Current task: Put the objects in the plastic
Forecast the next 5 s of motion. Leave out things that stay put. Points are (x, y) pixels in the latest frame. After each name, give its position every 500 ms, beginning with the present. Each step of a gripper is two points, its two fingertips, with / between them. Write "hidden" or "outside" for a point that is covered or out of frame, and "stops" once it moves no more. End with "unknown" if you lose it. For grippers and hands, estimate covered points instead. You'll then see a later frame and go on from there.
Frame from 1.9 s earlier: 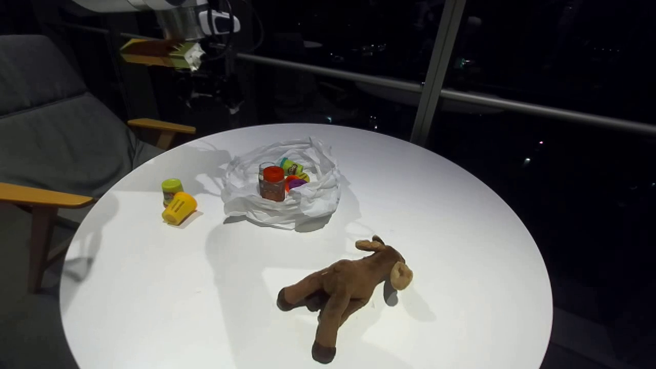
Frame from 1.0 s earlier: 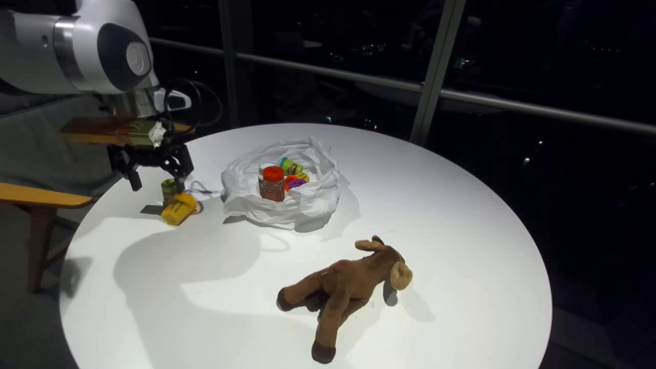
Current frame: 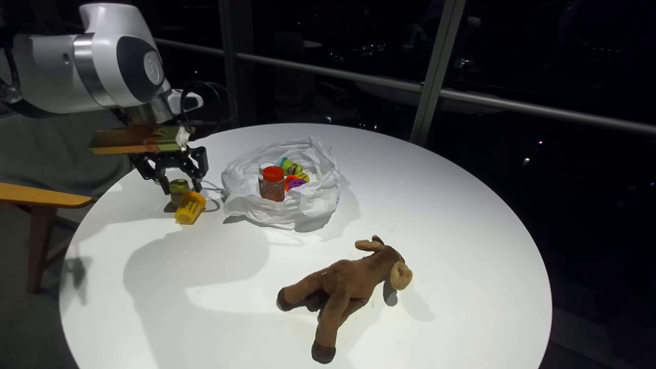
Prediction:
small jar with green lid: (179, 193) (188, 167) (207, 153) (240, 156) (273, 159) (286, 162) (284, 171) stops
gripper: (198, 189)/(169, 191) (194, 184)/(176, 185) (225, 120)/(209, 122) (275, 131)/(260, 132) (301, 154)/(287, 155) (291, 160)/(276, 159) (284, 149)/(256, 148) (234, 120)/(198, 121) (189, 146)/(146, 149) (188, 204)/(142, 205) (201, 212)/(157, 210)

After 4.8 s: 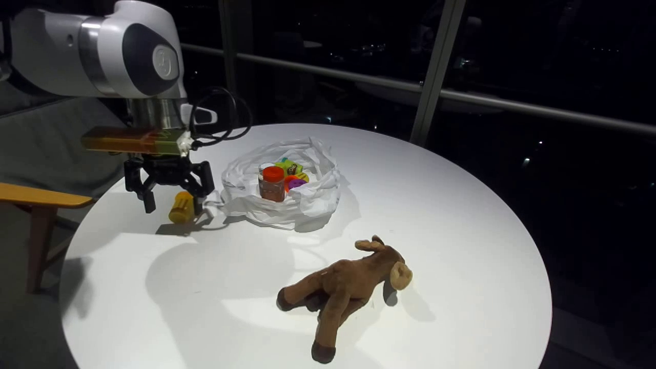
yellow plastic tub: (183, 208) (182, 208) (181, 208) (180, 207) (210, 149) (281, 113) (315, 155) hidden hidden hidden hidden
gripper: (197, 212)/(153, 211) (206, 209)/(163, 207) (194, 211)/(157, 207) (190, 211)/(171, 209) (221, 156)/(204, 155) (294, 113)/(278, 113) (326, 162)/(312, 161) (335, 162)/(310, 160) (343, 152)/(312, 150) (359, 197)/(324, 191) (372, 268)/(330, 247)

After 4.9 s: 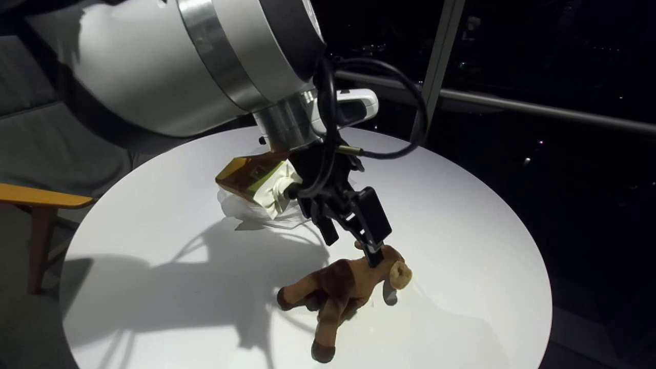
brown plush moose: (345, 288) (345, 288) (345, 288) (343, 286) (329, 246) (296, 140) (236, 75) (228, 118) (242, 135) (262, 151) (275, 160)
gripper: (375, 262)/(333, 243) (362, 280)/(320, 250) (352, 290)/(314, 259) (369, 291)/(339, 270) (340, 245)/(332, 241) (301, 121)/(296, 120) (233, 58)/(228, 57) (232, 121)/(228, 120) (246, 132)/(242, 130) (268, 151)/(265, 149) (288, 157)/(273, 149)

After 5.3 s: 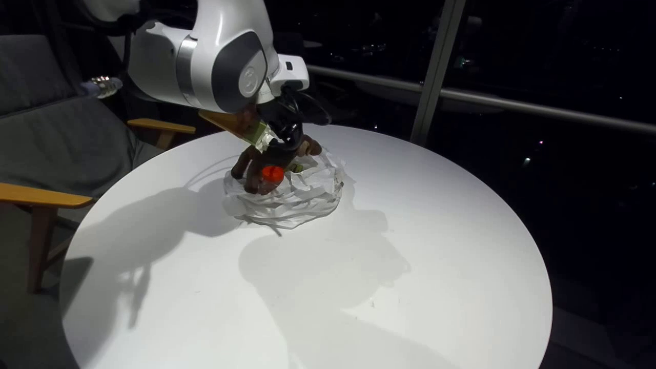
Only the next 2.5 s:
gripper: (291, 152)/(266, 138) (294, 133)/(263, 121) (305, 96)/(268, 97) (225, 108)/(178, 113) (57, 44)/(1, 45) (12, 17)/outside

